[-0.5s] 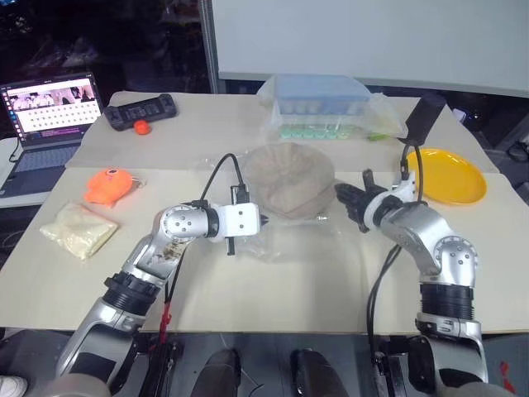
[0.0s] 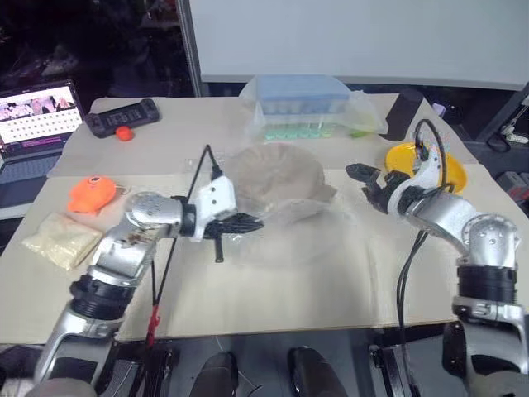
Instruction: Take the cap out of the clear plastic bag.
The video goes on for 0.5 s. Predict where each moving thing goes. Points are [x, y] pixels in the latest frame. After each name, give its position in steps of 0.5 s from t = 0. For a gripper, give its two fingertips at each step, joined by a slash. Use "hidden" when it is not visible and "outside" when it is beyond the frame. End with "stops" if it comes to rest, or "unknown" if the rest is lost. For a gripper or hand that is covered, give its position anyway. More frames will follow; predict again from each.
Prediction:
left gripper: [260, 219]/[264, 225] [234, 176]/[250, 211]

